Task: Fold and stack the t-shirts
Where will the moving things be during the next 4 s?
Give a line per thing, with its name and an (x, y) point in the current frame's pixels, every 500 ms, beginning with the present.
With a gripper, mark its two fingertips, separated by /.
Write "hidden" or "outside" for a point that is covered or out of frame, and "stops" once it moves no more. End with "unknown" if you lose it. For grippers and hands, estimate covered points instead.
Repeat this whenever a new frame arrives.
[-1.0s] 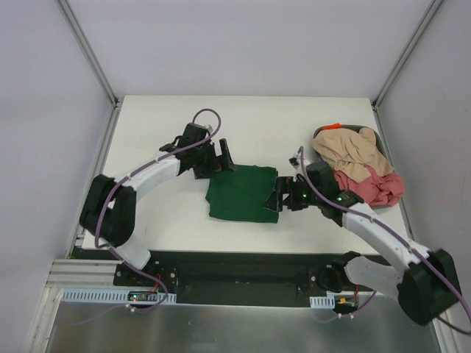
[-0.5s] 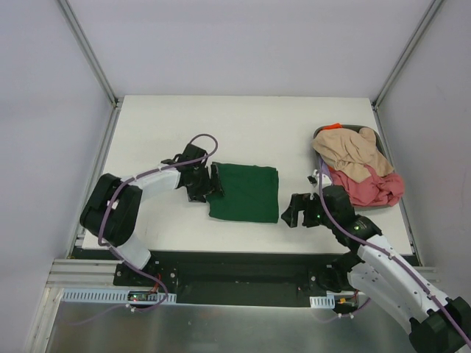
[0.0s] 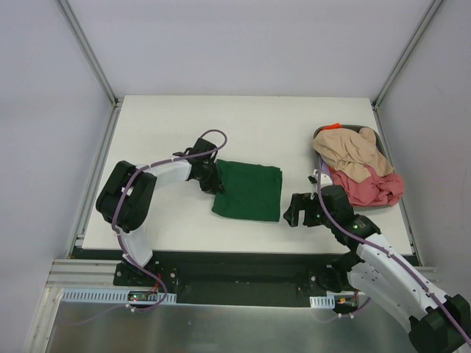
folded green t-shirt: (248, 190) (230, 177) (197, 150) (165, 129) (153, 123) (148, 120) stops
robot's left gripper: (223, 192)/(224, 192) (205, 185)/(206, 185) (170, 154)/(171, 153) (140, 131)/(141, 131) (130, 122)/(132, 122) (119, 115)/(140, 109) (173, 110)/(200, 106) (185, 190)/(211, 188) (177, 197)/(202, 194)

